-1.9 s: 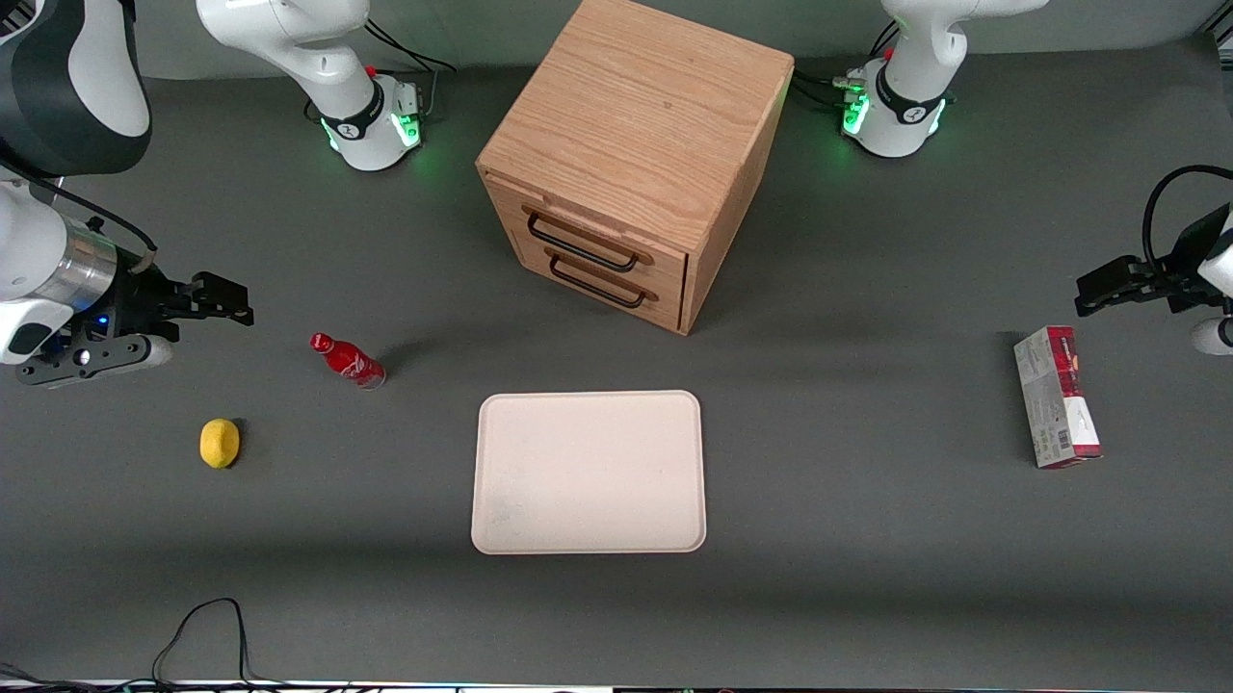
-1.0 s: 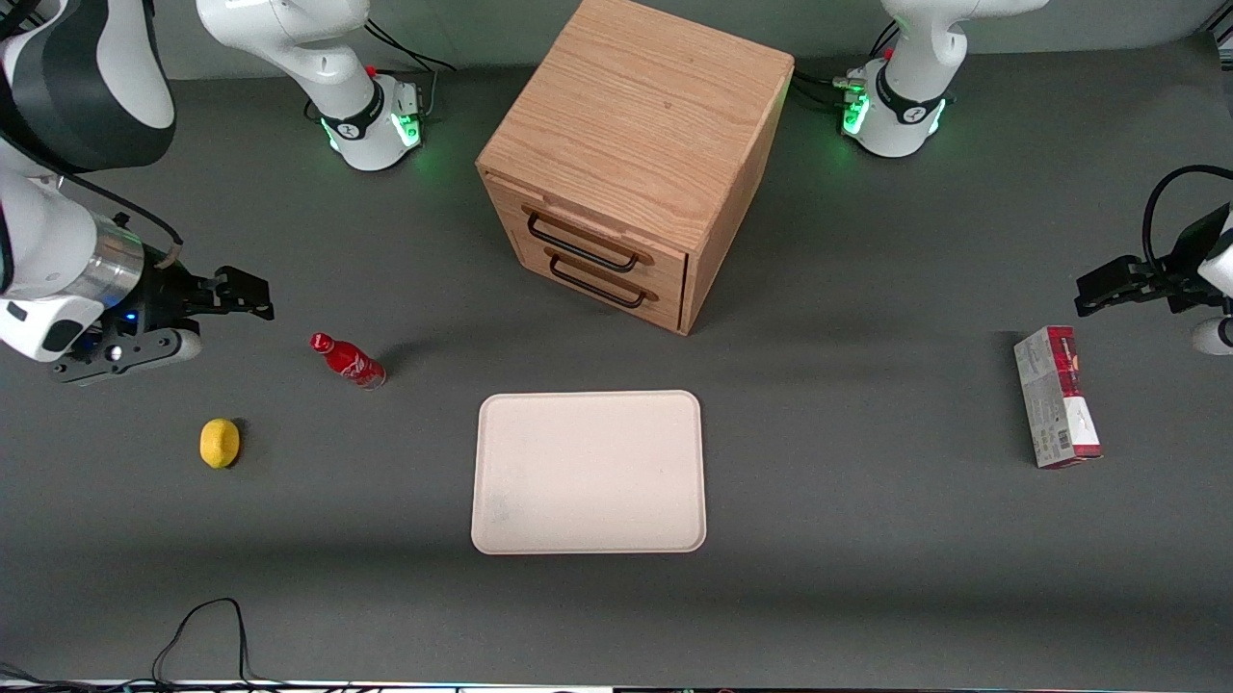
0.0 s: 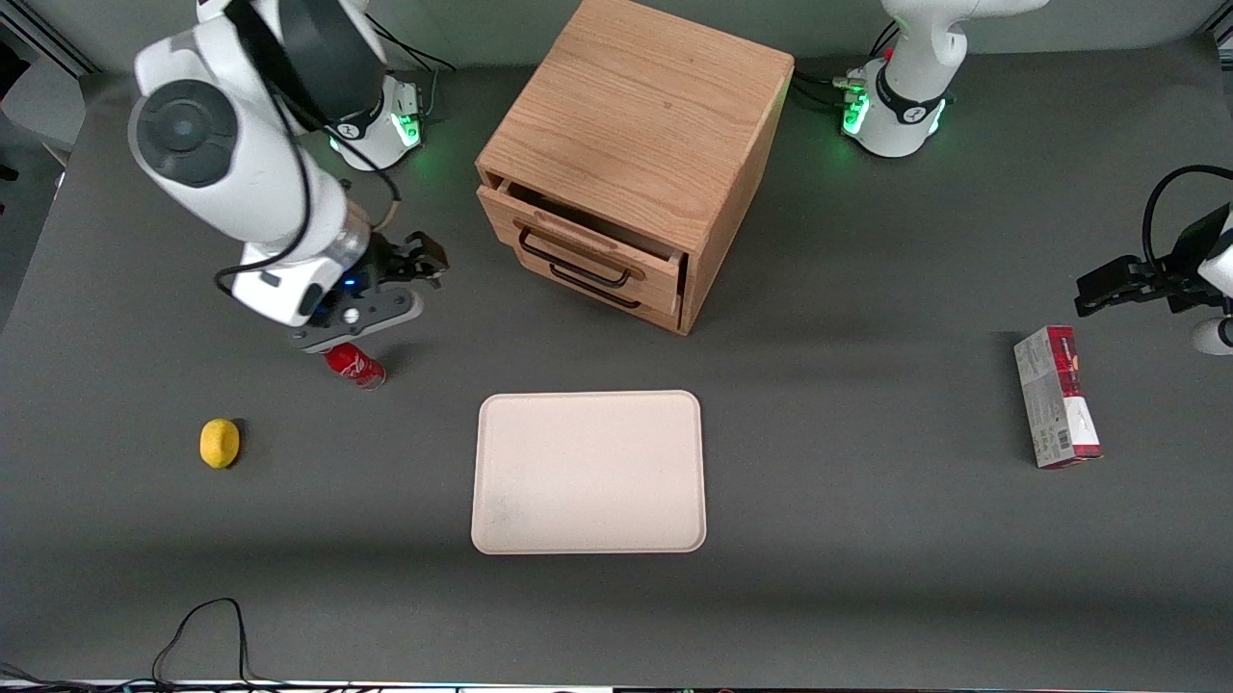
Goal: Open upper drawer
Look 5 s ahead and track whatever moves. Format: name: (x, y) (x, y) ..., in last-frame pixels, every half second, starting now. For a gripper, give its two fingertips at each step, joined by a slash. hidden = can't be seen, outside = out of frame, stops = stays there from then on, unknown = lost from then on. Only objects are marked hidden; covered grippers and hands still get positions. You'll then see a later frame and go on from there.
wooden upper drawer with black handle: (615, 189) (611, 194) (611, 194) (611, 194) (611, 194) (611, 194) (610, 196) (603, 207) (594, 224) (588, 234) (581, 246)
gripper: (368, 305)/(435, 282) (438, 308)/(498, 281) (478, 300)/(535, 269) (500, 298)/(551, 260) (517, 298)/(558, 252) (522, 304)/(561, 257) (528, 314)/(567, 268) (520, 327)/(559, 281) (506, 347)/(547, 302) (502, 359)/(544, 314) (495, 375)/(537, 330)

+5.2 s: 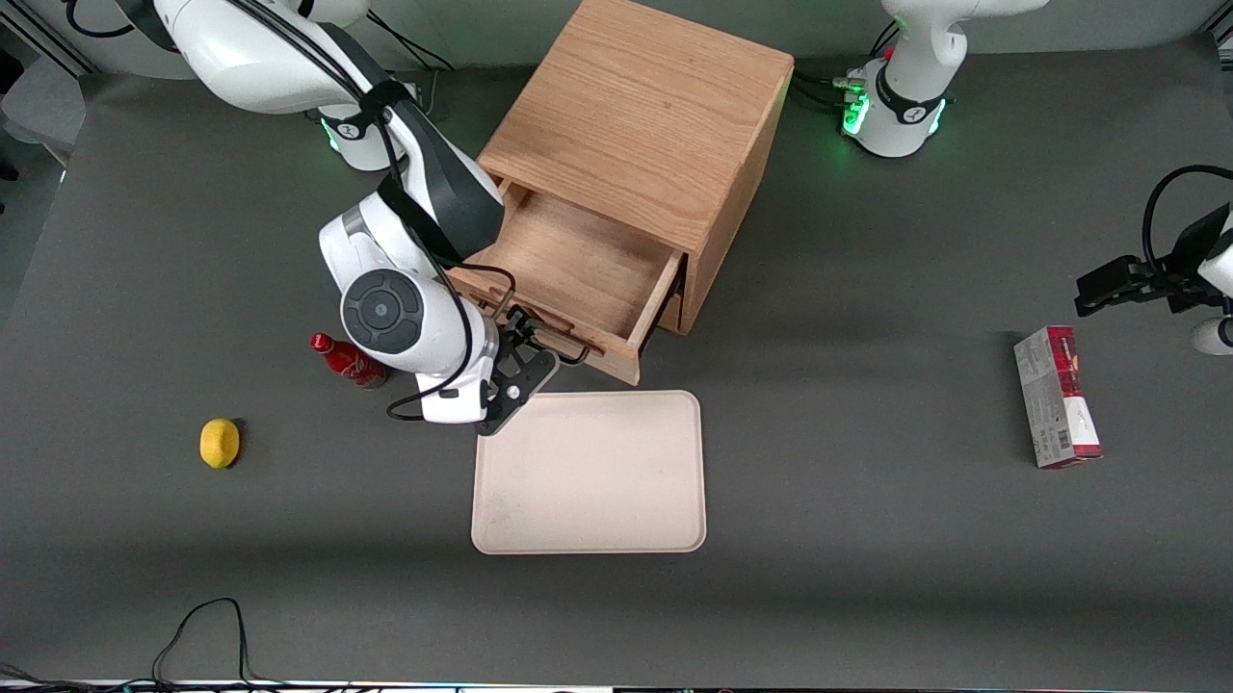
wooden upper drawer with black handle: (578, 252) (569, 267) (561, 282) (554, 295) (547, 305) stops
gripper: (488, 384)/(531, 340) (479, 401)/(523, 357) (463, 423)/(509, 382) (457, 436)/(503, 396) (451, 445)/(498, 405) (443, 455)/(491, 416) (444, 454)/(491, 415) (439, 453)/(488, 413) (423, 446)/(469, 402) (352, 420)/(403, 375) (273, 366)/(333, 333)

